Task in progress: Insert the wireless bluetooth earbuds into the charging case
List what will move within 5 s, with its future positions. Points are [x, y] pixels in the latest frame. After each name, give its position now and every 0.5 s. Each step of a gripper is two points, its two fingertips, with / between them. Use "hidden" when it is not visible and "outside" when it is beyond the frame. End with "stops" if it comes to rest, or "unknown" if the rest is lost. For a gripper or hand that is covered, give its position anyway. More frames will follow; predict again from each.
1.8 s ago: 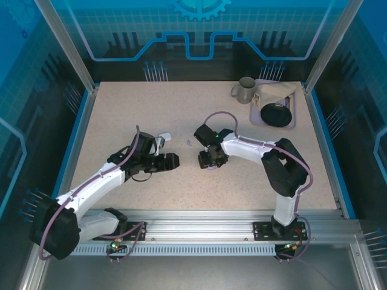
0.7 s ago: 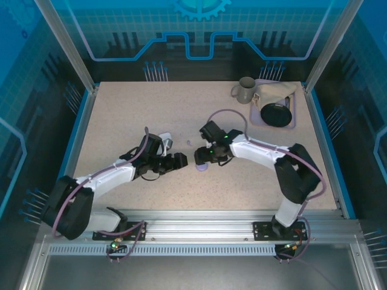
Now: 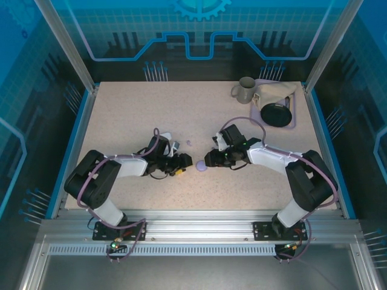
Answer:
purple charging case: [201, 166] [201, 166] [201, 166] [201, 166] [201, 166] [201, 166] [200, 164] [201, 160] [203, 153] [206, 147] [205, 148]
robot's left gripper: [185, 170]/[193, 165] [190, 169]/[196, 165] [193, 168]/[198, 164] [195, 167]/[200, 164] [196, 167]/[200, 164] [200, 169]/[204, 166] [200, 168]/[203, 167] [196, 156]/[200, 156] [203, 148]/[204, 150] [204, 149]/[205, 152] [204, 152]/[204, 155]
robot's right gripper: [206, 163]/[214, 164] [205, 166]/[212, 167] [205, 166]/[209, 166] [204, 165]/[207, 166] [205, 165]/[208, 165] [205, 164]/[208, 164] [205, 163]/[209, 164] [214, 147]/[221, 148] [220, 140]/[227, 136] [215, 149]/[216, 140] [208, 153]/[208, 146]

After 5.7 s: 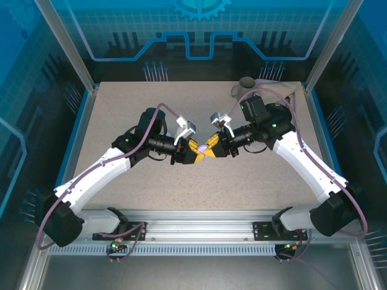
purple charging case: [203, 150] [204, 146] [203, 142] [203, 141] [204, 141] [204, 143] [204, 146] stops
robot's left gripper: [203, 153]/[204, 157] [205, 146]/[206, 152] [205, 144]/[205, 150] [205, 142]/[205, 148] [205, 144]/[205, 147] [205, 145]/[205, 148] [204, 149]/[204, 152] [203, 150]/[203, 154] stops
robot's right gripper: [206, 152]/[206, 149] [207, 146]/[207, 144] [206, 143]/[206, 141] [207, 142]/[207, 140] [207, 144]/[206, 139] [208, 147]/[210, 137] [208, 151]/[208, 139] [206, 149]/[208, 138] [206, 147]/[208, 136] [207, 141]/[211, 129] [221, 124]/[233, 118]

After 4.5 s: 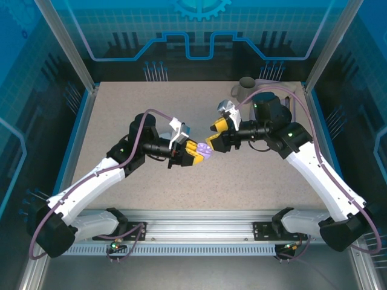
purple charging case: [204, 151] [204, 149] [196, 145] [192, 147] stops
robot's left gripper: [203, 154]/[203, 158] [202, 151]/[202, 155] [195, 149]/[196, 152] [192, 150]/[193, 153] stops
robot's right gripper: [207, 141]/[212, 129] [221, 124]/[233, 118] [218, 138]/[228, 134] [212, 145]/[221, 140] [209, 147]/[216, 143] [210, 150]/[215, 146] stops

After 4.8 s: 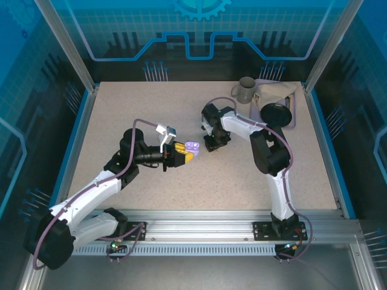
purple charging case: [192, 149] [192, 149] [192, 148] [192, 148] [192, 146] [192, 145] [198, 145] [200, 144] [199, 142] stops
purple earbud: [213, 149] [213, 149] [214, 149] hidden hidden hidden [201, 134] [198, 136] stops
robot's left gripper: [192, 152]/[192, 155] [192, 152]/[192, 155] [192, 152]/[192, 154] [192, 151]/[193, 153] [192, 149]/[193, 151] [192, 148]/[193, 150] [198, 149]/[199, 151] [200, 146]/[201, 149] [201, 144]/[201, 147] stops
robot's right gripper: [211, 151]/[217, 148] [213, 150]/[216, 148] [211, 148]/[214, 147] [214, 143]/[217, 143] [214, 136]/[217, 136] [214, 128]/[217, 127] [204, 131]/[207, 129] [200, 134]/[202, 132] [196, 136]/[198, 134] stops

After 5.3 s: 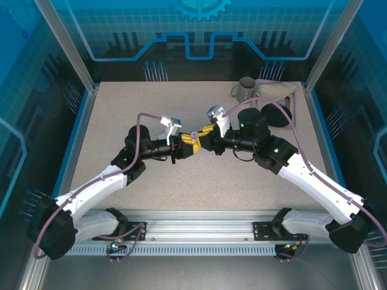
purple charging case: [198, 139] [198, 139] [198, 139] [198, 139] [198, 139] [198, 139] [198, 138] [197, 138] [191, 140] [185, 141] [183, 143]
purple earbud: [197, 136] [198, 136] [199, 137] [200, 138] [200, 138] [200, 138] [200, 137] [199, 137] [193, 138] [188, 139] [186, 141]
robot's left gripper: [199, 142]/[200, 144] [199, 141]/[200, 144] [199, 141]/[200, 144] [199, 142]/[200, 144] [199, 142]/[200, 144] [199, 142]/[200, 145] [199, 142]/[200, 144] [197, 141]/[198, 144] [188, 139]/[189, 142] [184, 143]/[185, 146] [183, 146]/[184, 148]
robot's right gripper: [197, 137]/[199, 133] [194, 140]/[199, 133] [193, 139]/[200, 130] [205, 134]/[211, 129] [206, 138]/[211, 134] [201, 139]/[205, 135] [198, 138]/[203, 133] [204, 133]/[211, 127] [213, 132]/[222, 128] [195, 142]/[202, 139] [185, 143]/[191, 140]

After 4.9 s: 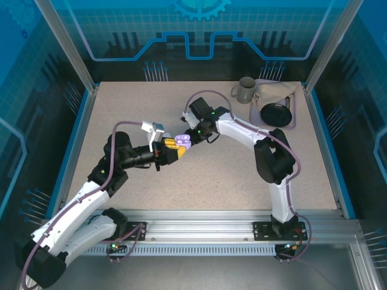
purple charging case: [183, 143] [183, 143] [183, 143] [183, 143] [183, 143] [183, 143] [183, 143] [184, 142] [183, 140] [186, 138] [190, 134]
purple earbud: [186, 141] [186, 141] [186, 141] [186, 141] [186, 141] [186, 141] [186, 141] [187, 141] [186, 138] [189, 137] [193, 133]
robot's left gripper: [183, 145]/[184, 148] [183, 145]/[184, 148] [183, 145]/[184, 148] [183, 145]/[184, 148] [183, 145]/[184, 148] [183, 146]/[184, 148] [183, 145]/[184, 148] [184, 145]/[185, 148] [183, 143]/[185, 145] [186, 141]/[188, 143] [190, 138]/[192, 140]
robot's right gripper: [186, 143]/[193, 140] [183, 145]/[190, 141] [185, 146]/[191, 142] [185, 146]/[191, 142] [187, 145]/[190, 142] [188, 144]/[191, 142] [193, 144]/[196, 143] [201, 137]/[204, 137] [206, 125]/[209, 125] [206, 121]/[209, 120] [198, 119]/[201, 118]

